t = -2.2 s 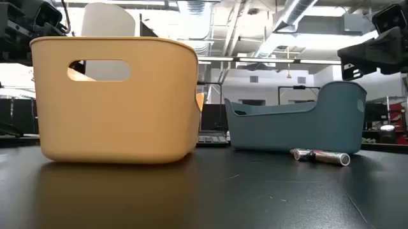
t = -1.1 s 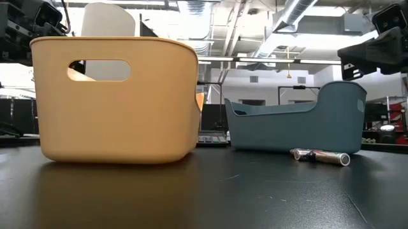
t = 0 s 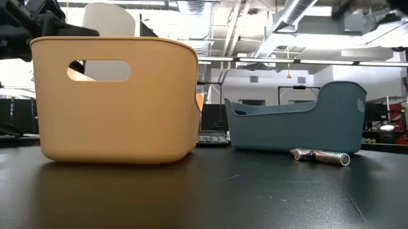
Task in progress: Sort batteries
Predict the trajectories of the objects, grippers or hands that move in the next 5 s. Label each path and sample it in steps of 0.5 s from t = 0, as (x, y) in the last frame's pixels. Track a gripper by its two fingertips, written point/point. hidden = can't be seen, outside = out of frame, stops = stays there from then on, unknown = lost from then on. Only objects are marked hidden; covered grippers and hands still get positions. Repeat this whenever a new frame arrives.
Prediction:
silver and red battery: (330, 157) (330, 157) (330, 157) (330, 157) (330, 157) (330, 157) (330, 157) (328, 157) (329, 157) (321, 146) (287, 100)
left gripper: (99, 34)/(96, 34) (98, 28)/(96, 28) (100, 29)/(97, 30) (100, 33)/(97, 33) (98, 41)/(95, 41) (96, 43)/(93, 43) stops
right gripper: outside outside (271, 35)/(277, 34) (330, 101)/(349, 107) (322, 131)/(348, 133) (320, 154)/(351, 152) (319, 164)/(350, 158) (322, 165)/(344, 159) (325, 165)/(341, 160) (318, 154)/(331, 149) (285, 107)/(295, 105)

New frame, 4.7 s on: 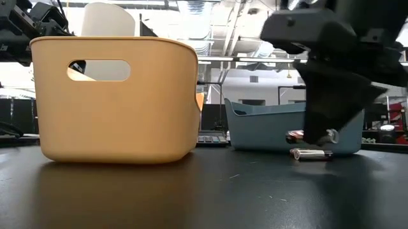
silver and red battery: (312, 137) (265, 68) (289, 62) hidden hidden hidden hidden hidden hidden hidden hidden
left gripper: (96, 45)/(92, 45) (96, 45)/(92, 45) (93, 50)/(90, 50) stops
right gripper: (310, 144)/(322, 140) (264, 75)/(272, 75) (289, 64)/(295, 63) (284, 66)/(289, 65) (278, 68)/(283, 66) (283, 81)/(285, 78) (300, 112)/(298, 105) (318, 143)/(311, 132) (324, 157)/(315, 148) (325, 159)/(317, 150) (325, 160)/(320, 152)

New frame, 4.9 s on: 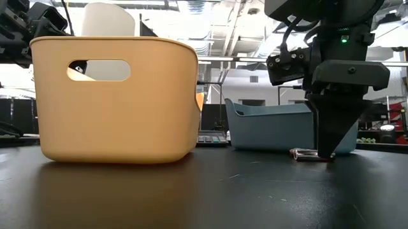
silver and red battery: (314, 155) (316, 155) (317, 155) (317, 155) (316, 155) (314, 155) (299, 143) (261, 108) (274, 93) hidden hidden
right gripper: (324, 160)/(319, 151) (328, 164)/(324, 155) (332, 166)/(328, 157) (330, 165)/(327, 158) (328, 165)/(326, 158) (326, 164)/(324, 158) (310, 151)/(311, 147) (269, 115)/(272, 113) (276, 97)/(278, 95) (265, 82)/(270, 83) (264, 89)/(274, 93)

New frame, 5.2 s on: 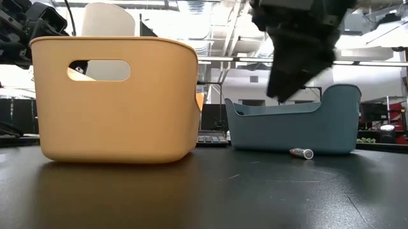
silver and red battery: (302, 153) (302, 153) (300, 153) (298, 153) (291, 153) (291, 153) (287, 144) (276, 86) (265, 73) hidden hidden
left gripper: (91, 56)/(87, 56) (91, 56)/(87, 56) (91, 56)/(87, 56) (91, 56)/(87, 56) (91, 56)/(87, 56) (91, 56)/(87, 56) (91, 56)/(87, 56) (91, 56)/(87, 56) (91, 56)/(87, 56) (89, 60)/(86, 60) (56, 64)/(54, 62)
right gripper: (270, 97)/(282, 102) (285, 129)/(304, 130) (291, 147)/(310, 145) (293, 156)/(307, 153) (295, 160)/(303, 157) (295, 161)/(303, 157) (291, 151)/(298, 148) (280, 89)/(285, 87) (268, 75)/(272, 74) (261, 83)/(270, 77) (251, 37)/(259, 36)

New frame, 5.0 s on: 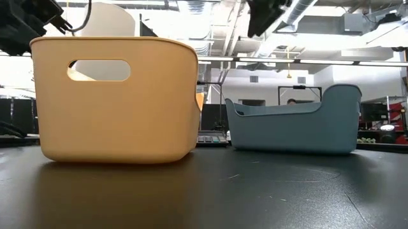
left gripper: (56, 64)/(54, 62) outside outside outside outside outside outside outside outside outside (119, 46)/(125, 43)
right gripper: (251, 37)/(259, 36) (245, 28)/(251, 28) (241, 27)/(245, 27) stops

